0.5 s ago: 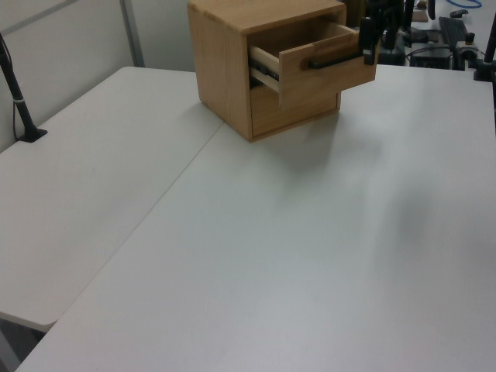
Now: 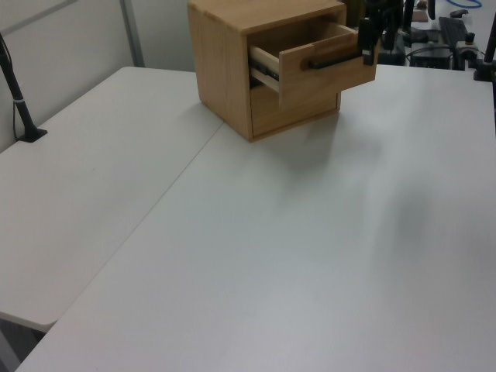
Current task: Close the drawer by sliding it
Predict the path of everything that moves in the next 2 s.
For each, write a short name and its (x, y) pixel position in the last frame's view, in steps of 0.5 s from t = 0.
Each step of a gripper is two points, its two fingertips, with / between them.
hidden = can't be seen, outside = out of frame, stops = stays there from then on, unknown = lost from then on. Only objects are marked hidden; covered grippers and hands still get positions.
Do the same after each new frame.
wooden drawer with black handle: (313, 60) (312, 60) (310, 58) (298, 51) (293, 48)
robot gripper: (368, 64)/(389, 50) (359, 68)/(371, 58) (335, 69)/(340, 66) (309, 57)/(312, 56) (299, 54)/(303, 53)

